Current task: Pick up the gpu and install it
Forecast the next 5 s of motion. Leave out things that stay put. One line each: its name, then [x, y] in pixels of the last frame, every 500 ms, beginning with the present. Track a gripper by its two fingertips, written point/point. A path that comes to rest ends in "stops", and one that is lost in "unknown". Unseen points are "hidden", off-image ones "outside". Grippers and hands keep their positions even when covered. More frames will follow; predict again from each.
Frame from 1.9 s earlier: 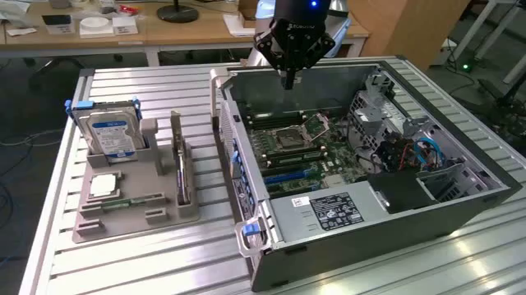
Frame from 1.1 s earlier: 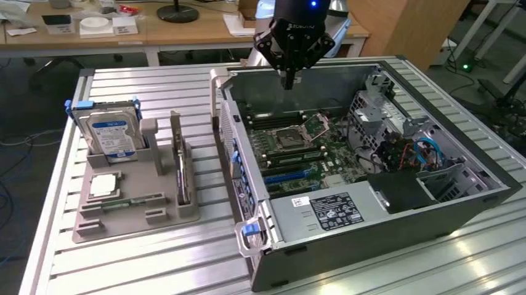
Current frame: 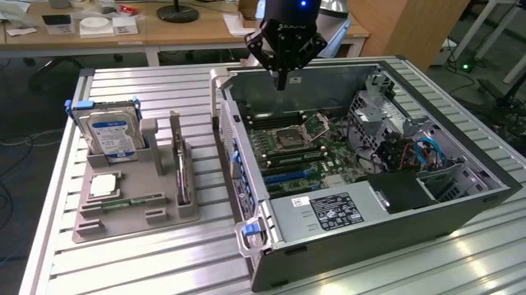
gripper: [278, 87]/[278, 87] [275, 88]/[275, 88] [271, 88]/[271, 88] [268, 88]/[268, 88] [265, 89]/[265, 89] [262, 89]/[262, 89] [259, 89]/[259, 89] [256, 89]/[256, 89] [253, 90]/[253, 90] [250, 90]/[250, 90] [246, 90]/[246, 90]

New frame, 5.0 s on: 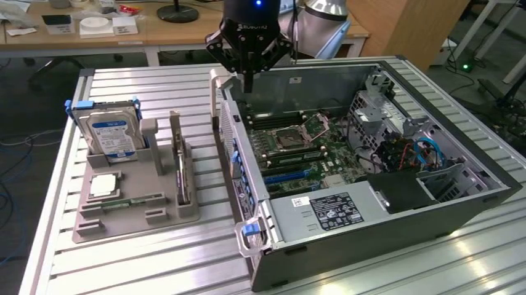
gripper: [246, 90]/[246, 90] [243, 91]/[243, 91] [240, 91]/[239, 91] [236, 91]/[236, 91] [233, 91]/[233, 91] [229, 92]/[229, 92] [225, 92]/[225, 92] [222, 92]/[221, 92] [218, 93]/[218, 93] [214, 93]/[214, 93] [210, 93]/[210, 93]

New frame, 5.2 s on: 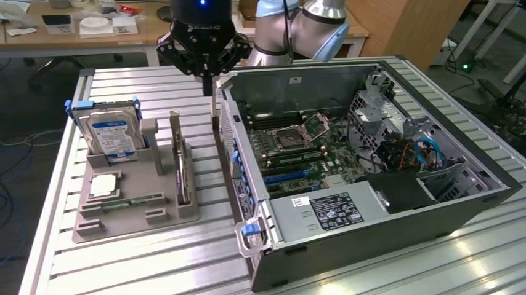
gripper: [208, 93]/[208, 93] [204, 94]/[204, 94] [200, 94]/[199, 94] [195, 95]/[195, 95] [190, 95]/[190, 95] [185, 95]/[185, 95] [181, 96]/[181, 96] [175, 96]/[175, 96] [169, 97]/[169, 97] [165, 97]/[165, 97] [165, 97]/[165, 97]

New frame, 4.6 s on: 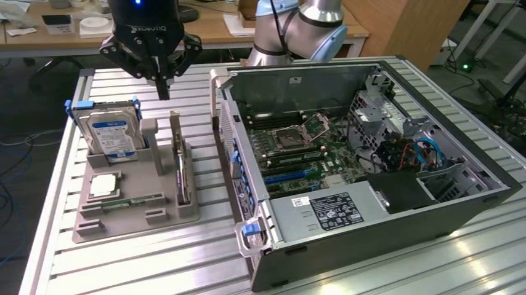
gripper: [165, 97]/[165, 97] [165, 97]/[165, 97] [165, 97]/[165, 97] [166, 97]/[164, 97] [171, 97]/[158, 98] [176, 96]/[153, 97] [177, 96]/[151, 98] [176, 96]/[150, 98] [176, 97]/[150, 100] [176, 100]/[150, 102] [176, 103]/[150, 105]

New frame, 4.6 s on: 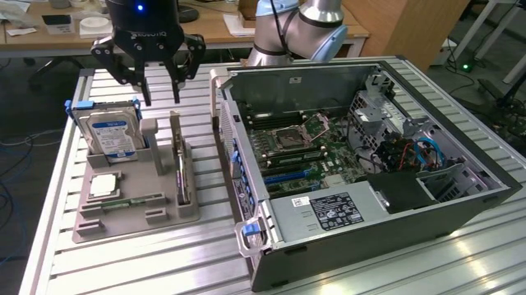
gripper: [176, 101]/[150, 103] [176, 103]/[150, 105] [176, 106]/[149, 109] [181, 108]/[155, 110] [183, 109]/[157, 111] [184, 112]/[159, 114] [185, 115]/[160, 117] [186, 116]/[161, 118] stops

